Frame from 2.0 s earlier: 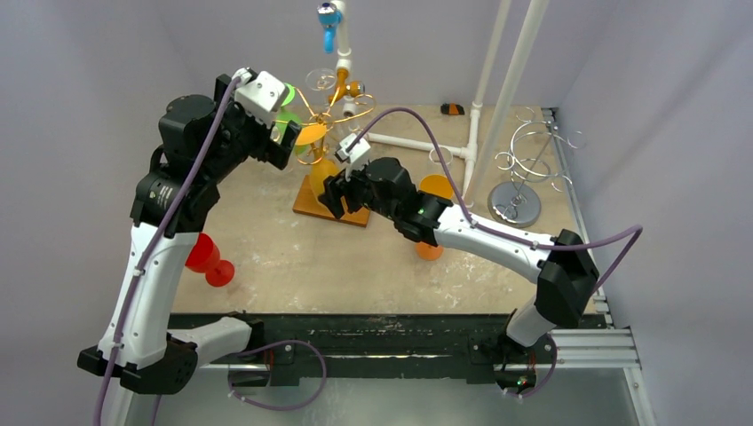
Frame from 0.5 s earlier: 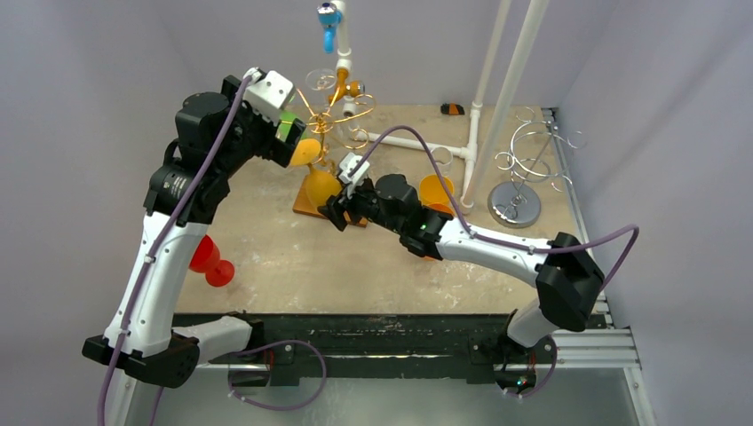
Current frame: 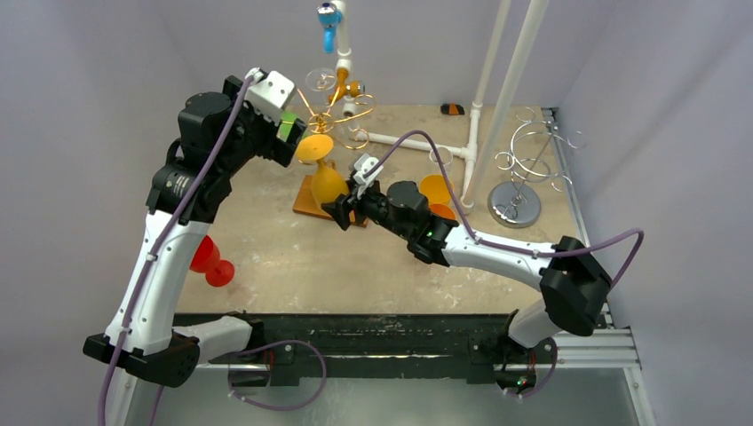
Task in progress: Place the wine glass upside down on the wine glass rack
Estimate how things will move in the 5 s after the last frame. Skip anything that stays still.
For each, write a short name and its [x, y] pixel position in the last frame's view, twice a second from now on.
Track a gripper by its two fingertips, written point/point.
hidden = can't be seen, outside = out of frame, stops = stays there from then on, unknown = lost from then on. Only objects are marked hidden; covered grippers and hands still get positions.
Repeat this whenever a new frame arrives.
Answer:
robot's left gripper: [257, 106]/[298, 133] [262, 115]/[301, 142] [266, 118]/[304, 145] [260, 107]/[299, 137] [254, 108]/[294, 138] [264, 109]/[293, 132] [278, 107]/[300, 127] [279, 106]/[299, 124] [283, 104]/[298, 119] [279, 111]/[294, 125] [280, 115]/[293, 128]
robot's right gripper: [324, 204]/[342, 184] [323, 206]/[349, 181] [341, 201]/[370, 176] [365, 113]/[399, 101] [364, 108]/[393, 103] [363, 104]/[383, 101] [370, 104]/[376, 104] [371, 105]/[375, 105] [360, 131]/[363, 130] [366, 126]/[381, 124] [372, 89]/[391, 89]

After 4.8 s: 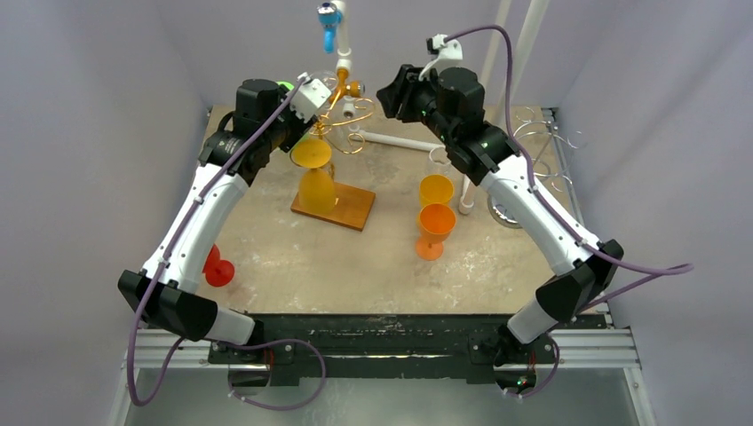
yellow wine glass: [315, 177] [315, 177] [315, 177] [310, 181] [300, 188] [279, 189] [269, 181] stops
gold rack with wooden base: [329, 166] [329, 166] [329, 166] [328, 168] [324, 172] [317, 176] [310, 177] stops
green wine glass: [292, 115] [292, 115] [292, 115] [293, 115] [295, 117] [299, 117] [305, 117] stops
clear wine glass: [329, 106] [329, 106] [329, 106] [333, 108] [337, 114] [340, 120] stops
robot's left gripper: [280, 115]/[294, 128] [280, 115]/[292, 127] [280, 116]/[291, 127] [280, 117]/[289, 126] [280, 117]/[287, 126] [278, 117]/[284, 124] [276, 118]/[282, 124] [273, 108]/[287, 123] [264, 106]/[282, 124] [267, 103]/[287, 122] [264, 90]/[291, 112]
robot's right gripper: [380, 92]/[397, 91] [367, 101]/[383, 101] [366, 102]/[375, 103] [367, 110]/[373, 110] [366, 117]/[371, 118] [363, 134]/[368, 134] [349, 149]/[354, 149] [343, 154]/[354, 154] [343, 156]/[359, 155] [393, 152]/[429, 152] [401, 156]/[431, 155]

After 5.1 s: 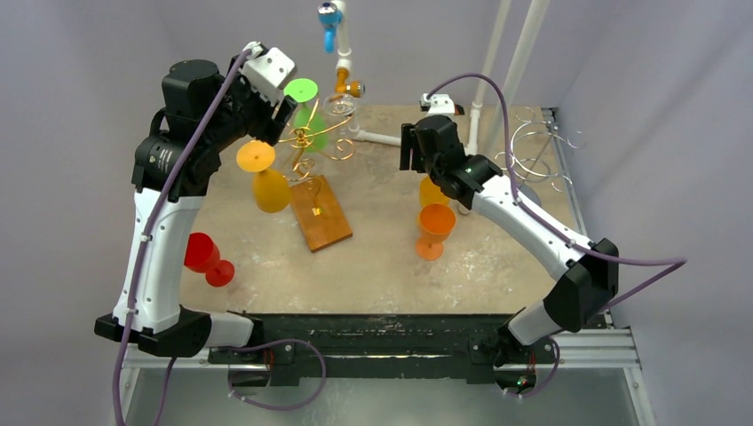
clear wine glass: hidden hidden hidden hidden [421, 167] [407, 158] [397, 144] [414, 91] [397, 100] [381, 109] [370, 117]
robot's left gripper: [264, 90]/[291, 112] [264, 90]/[291, 112] [265, 93]/[291, 115] [264, 94]/[290, 115] [265, 94]/[291, 116] [274, 103]/[298, 125] [295, 116]/[316, 138] [321, 123]/[339, 145] [339, 120]/[356, 141] [338, 118]/[344, 123] [330, 108]/[335, 115]
robot's right gripper: [407, 152]/[434, 151] [416, 154]/[442, 153] [418, 156]/[437, 156] [418, 155]/[422, 154] [416, 144]/[417, 144] [402, 136]/[403, 136] [401, 120]/[403, 120] [425, 78]/[427, 78] [392, 84]/[394, 84] [375, 104]/[377, 103] [366, 126]/[376, 122]

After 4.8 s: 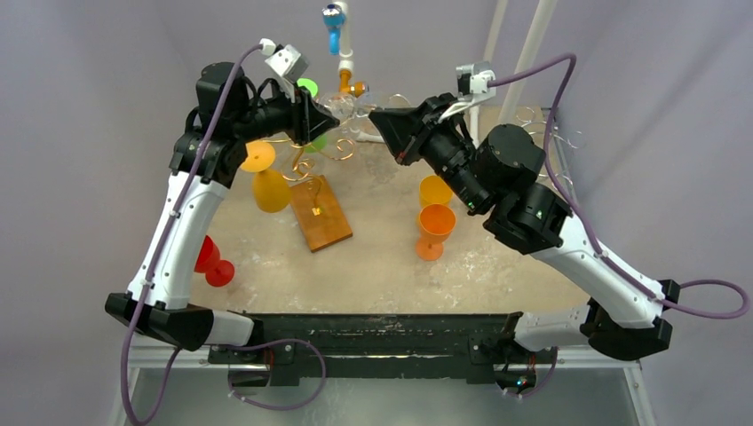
clear wine glass: [372, 114] [365, 123] [357, 130] [346, 134] [337, 142] [336, 166] [333, 175] [327, 176] [320, 179] [311, 183] [303, 186]
robot's left gripper: [334, 114]/[340, 120] [317, 99]/[322, 105] [312, 96]/[316, 101] [308, 99]/[311, 103] [313, 105]/[316, 110] [313, 119]/[315, 125] [314, 131]/[318, 148] [291, 137]/[306, 187] [278, 126]/[304, 177] [267, 116]/[298, 162] [260, 110]/[294, 153]
robot's right gripper: [372, 112]/[375, 111] [368, 154]/[383, 148] [364, 165]/[387, 158] [379, 161]/[409, 153] [341, 175]/[375, 155] [337, 198]/[364, 176] [336, 209]/[356, 193] [331, 210]/[352, 196] [318, 208]/[340, 194] [308, 210]/[330, 195] [295, 211]/[317, 195]

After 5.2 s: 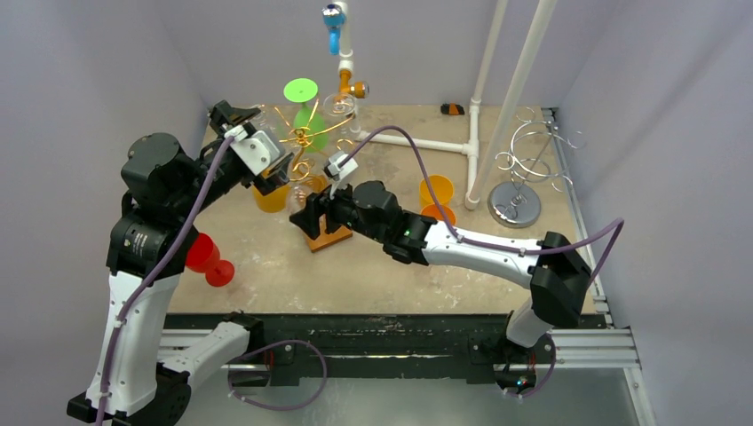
yellow wine glass: [266, 179] [266, 179] [266, 179] [266, 179] [266, 179] [266, 179] [266, 179] [259, 175] [251, 171] [261, 176] [265, 172]
robot's left gripper: [260, 110]/[293, 152] [260, 109]/[294, 150] [262, 111]/[295, 150] [261, 111]/[294, 151] [262, 112]/[295, 152] [265, 116]/[297, 155] [273, 127]/[301, 164] [266, 110]/[299, 150] [270, 118]/[301, 156] [279, 131]/[306, 165] [279, 131]/[306, 165]
robot's right gripper: [293, 215]/[315, 198] [300, 220]/[320, 203] [292, 215]/[311, 194] [295, 219]/[313, 198] [302, 215]/[321, 196] [303, 217]/[324, 198] [301, 220]/[328, 196] [317, 211]/[347, 189] [337, 199]/[370, 180] [341, 203]/[373, 186] [372, 194]/[407, 184]

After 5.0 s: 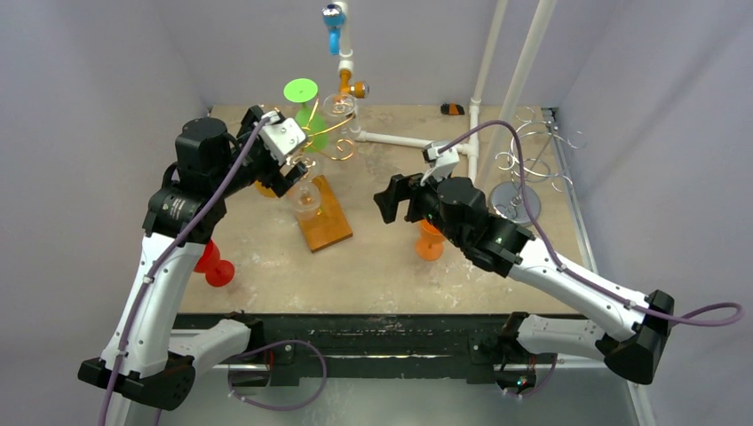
orange wine glass: [434, 231] [434, 231] [434, 231] [424, 236] [408, 174] [391, 120] [372, 126] [359, 140] [350, 153] [341, 167] [358, 165]
robot's left gripper: [279, 131]/[306, 165] [282, 132]/[308, 167] [271, 107]/[307, 146] [274, 114]/[309, 150] [293, 127]/[322, 164] [317, 129]/[340, 160] [331, 133]/[336, 139] [318, 111]/[320, 114] [308, 120]/[309, 124] [311, 120]/[312, 123] [292, 80]/[320, 134]
robot's right gripper: [377, 195]/[412, 186] [399, 210]/[434, 203] [400, 225]/[429, 220] [413, 228]/[415, 228] [410, 160]/[411, 160] [398, 119]/[399, 118] [384, 125]/[385, 124] [382, 176]/[405, 153] [360, 178]/[384, 151] [333, 201]/[349, 174] [363, 183]/[386, 165]

